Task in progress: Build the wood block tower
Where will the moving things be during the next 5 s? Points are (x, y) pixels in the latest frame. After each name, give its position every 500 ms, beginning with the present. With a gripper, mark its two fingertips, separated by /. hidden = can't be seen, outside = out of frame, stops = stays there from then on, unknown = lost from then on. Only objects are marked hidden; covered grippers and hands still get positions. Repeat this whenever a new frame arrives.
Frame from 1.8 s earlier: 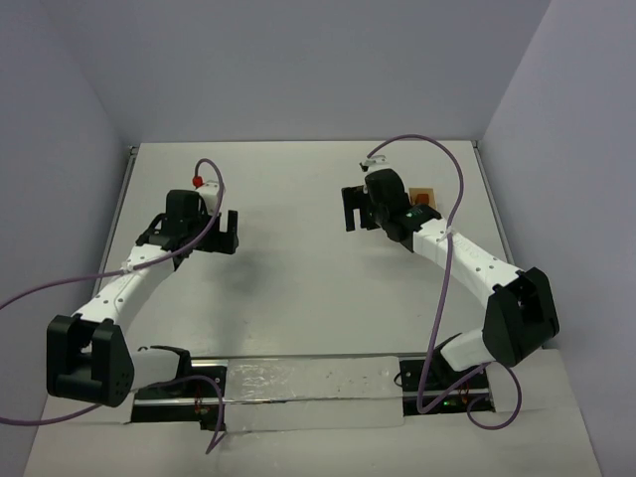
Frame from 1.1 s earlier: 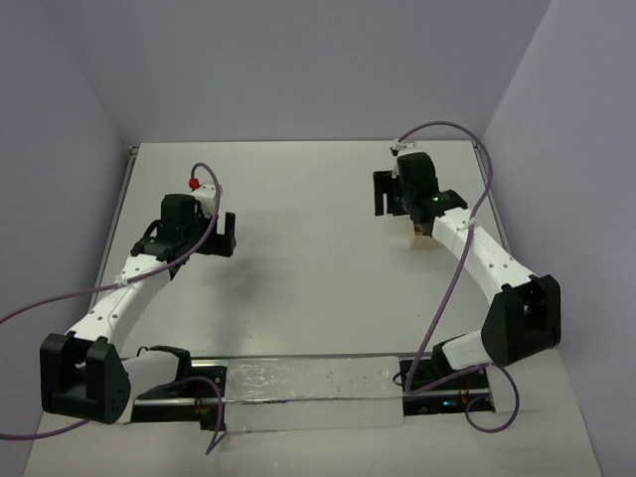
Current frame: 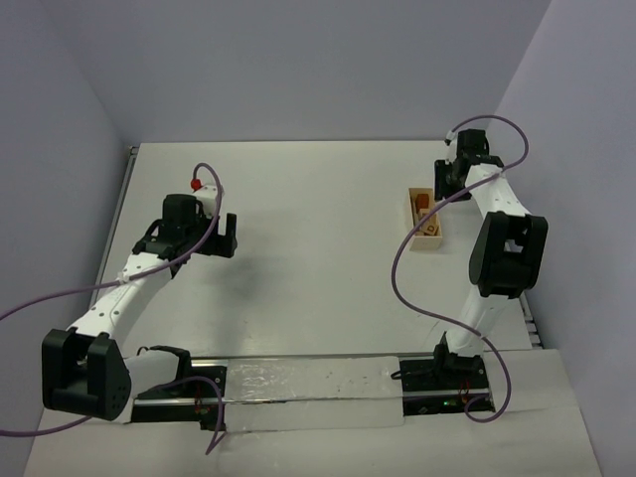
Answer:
light wooden box: (423, 219) (423, 219) (395, 211) (366, 204) (341, 207) (320, 219) (309, 225) (304, 222) (305, 218) (309, 219) (312, 217)
long reddish-brown block: (422, 206) (422, 206) (390, 203) (358, 200) hidden hidden hidden hidden hidden hidden hidden
brown cube: (424, 214) (424, 214) (396, 215) (367, 216) hidden hidden (311, 236) (308, 238) (305, 254) stops
wooden letter cube: (430, 230) (430, 230) (405, 225) (380, 220) hidden hidden (324, 241) (322, 236) (320, 232) (319, 245) (324, 242)
robot's left gripper: (206, 238)/(236, 244) (207, 240)/(237, 246) (207, 241)/(237, 247) (202, 244)/(232, 247) (185, 240)/(214, 239) (170, 241)/(198, 236) stops
robot's right gripper: (437, 200)/(451, 200) (431, 206)/(443, 206) (436, 208)/(436, 208) (378, 166)/(378, 166) (342, 186)/(342, 186) (308, 203)/(308, 203) (295, 222)/(295, 222) (289, 210)/(289, 210) (287, 206)/(287, 206) (289, 210)/(289, 210) (296, 211)/(296, 211)

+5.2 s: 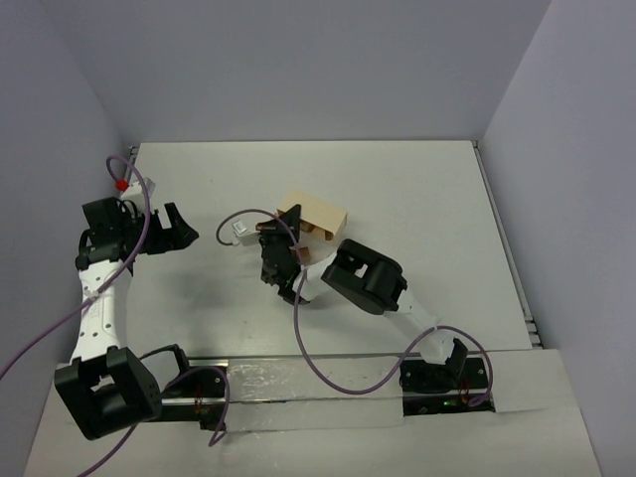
light wooden box: (312, 217) (315, 206) (329, 189) (344, 172) (381, 184) (422, 198) (446, 205) (442, 205) stops
wooden letter cube: (327, 235) (327, 233) (329, 247) (331, 260) stops
light wooden cube: (306, 227) (305, 222) (292, 221) (278, 221) stops
robot's right gripper: (296, 206)/(296, 206) (297, 194)/(297, 194) (298, 197)/(298, 197) (339, 157)/(339, 157) (378, 194)/(378, 194) (458, 189)/(458, 189) (452, 191)/(452, 191) (450, 192)/(450, 192) (448, 195)/(448, 195) (440, 200)/(451, 200) (434, 200)/(457, 200)

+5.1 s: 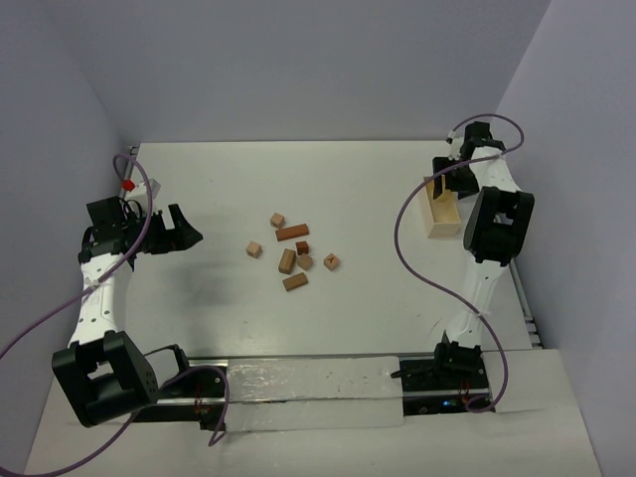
long reddish-brown block: (292, 233) (292, 233) (292, 233) (292, 233) (292, 233) (292, 233) (292, 233) (292, 232) (295, 232) (305, 237) (306, 240)
robot's left gripper: (175, 238)/(201, 235) (174, 239)/(200, 235) (170, 229)/(199, 226) (209, 193)/(238, 201) (249, 185)/(269, 203) (294, 184)/(302, 201) (295, 215)/(301, 230) (290, 222)/(295, 235) (290, 229)/(294, 236) (302, 235)/(309, 241) (300, 241)/(309, 244)
robot's right gripper: (435, 198)/(458, 198) (446, 155)/(479, 152) (368, 193)/(397, 175) (367, 209)/(397, 192) (380, 197)/(412, 179) (389, 211)/(420, 192) (384, 207)/(413, 187) stops

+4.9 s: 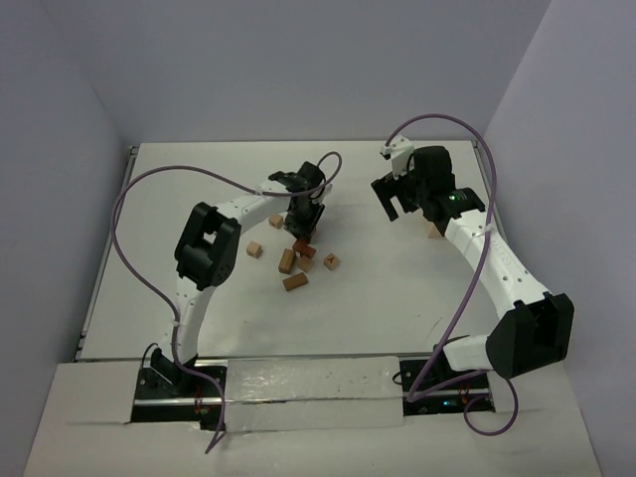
long reddish-brown block: (305, 237) (311, 248) (313, 254) (309, 237) (305, 225) stops
dark red cube: (309, 252) (318, 264) (323, 268) stops
robot's left gripper: (300, 239)/(309, 243) (309, 254)/(318, 256) (306, 252)/(316, 254) (300, 238)/(310, 238) (301, 226)/(310, 226) (301, 227)/(310, 227) (297, 226)/(321, 224) (283, 205)/(313, 205) (266, 219)/(286, 239) (269, 244)/(274, 273) (274, 246)/(268, 277)
robot's right gripper: (387, 203)/(416, 184) (386, 204)/(416, 184) (386, 203)/(416, 184) (383, 202)/(412, 185) (380, 196)/(409, 179) (379, 196)/(408, 180) (378, 196)/(408, 180) (376, 192)/(406, 177) (367, 213)/(395, 197) (372, 233)/(397, 218) (366, 237)/(389, 223)

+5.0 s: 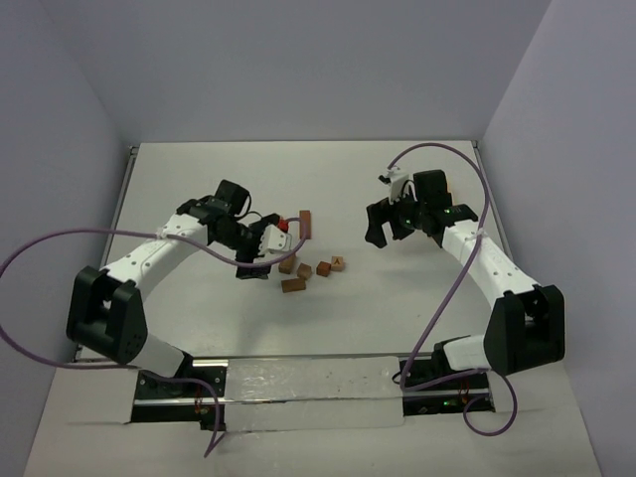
thick brown rectangular block: (287, 261) (287, 261) (287, 261) (287, 262) (288, 262) (290, 253) (293, 239) (296, 224) (299, 217) (303, 219) (303, 220)
robot's left gripper: (274, 246)/(268, 277) (282, 239)/(274, 266) (286, 238)/(278, 264) (293, 245)/(284, 271) (290, 254)/(283, 274) (291, 249)/(287, 267) (300, 208)/(298, 226) (299, 209)/(298, 226) (301, 212)/(300, 229) stops

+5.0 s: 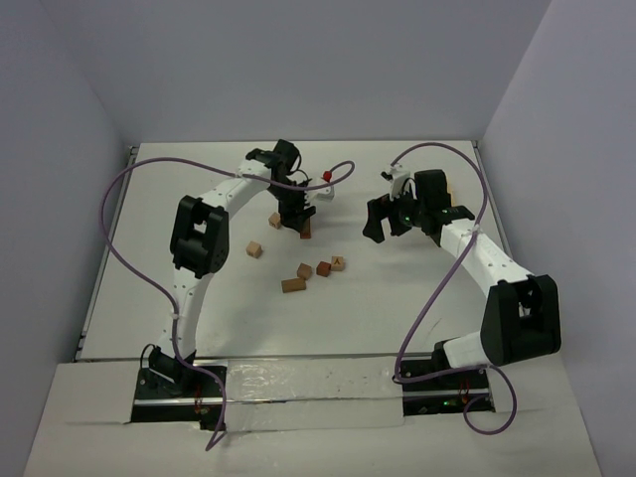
robot's left gripper: (302, 215)/(302, 231) (304, 214)/(305, 230) (304, 214)/(304, 230) (304, 210)/(304, 234) (306, 197)/(306, 224) (246, 163)/(266, 186) (225, 224)/(252, 227) (233, 235)/(253, 240) (239, 242)/(258, 247) (244, 245)/(257, 250) (248, 246)/(256, 249)
robot's right gripper: (364, 231)/(388, 219) (364, 232)/(387, 219) (363, 232)/(387, 219) (363, 232)/(386, 219) (363, 226)/(386, 214) (361, 236)/(383, 219) (355, 254)/(375, 234) (347, 264)/(366, 243) (338, 268)/(355, 245) stops

